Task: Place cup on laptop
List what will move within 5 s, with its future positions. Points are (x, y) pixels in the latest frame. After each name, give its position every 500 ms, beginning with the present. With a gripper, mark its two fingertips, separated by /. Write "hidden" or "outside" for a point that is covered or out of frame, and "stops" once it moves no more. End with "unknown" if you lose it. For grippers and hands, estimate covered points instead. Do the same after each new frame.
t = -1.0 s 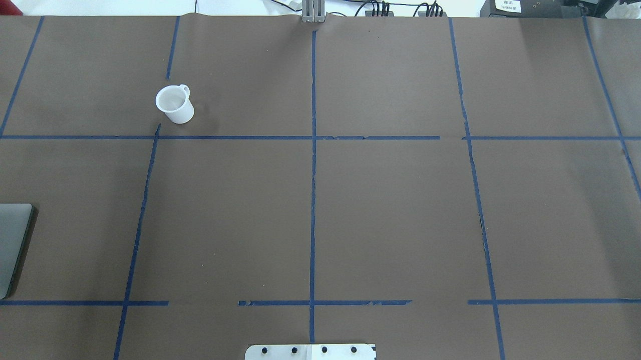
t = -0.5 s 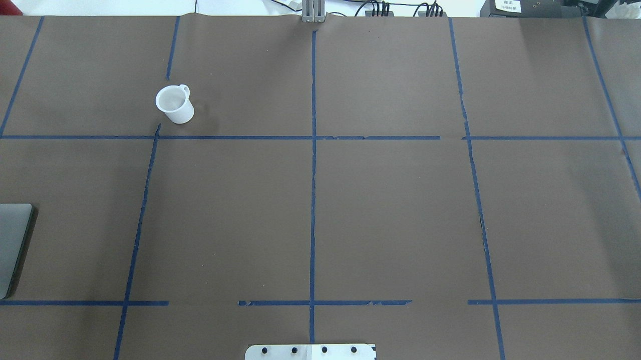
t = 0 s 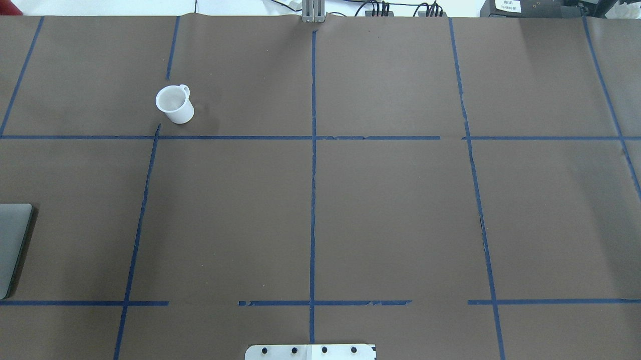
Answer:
white cup with handle: (175, 104) (175, 104) (175, 104) (176, 105) (178, 107) (179, 108) (144, 100) (71, 126) (1, 150) hidden hidden
black robot gripper: outside (43, 109)/(47, 103) (138, 90)/(142, 84) (183, 78)/(187, 73) (186, 88)/(190, 83) (187, 95)/(192, 91) (170, 80)/(175, 77) outside outside outside outside

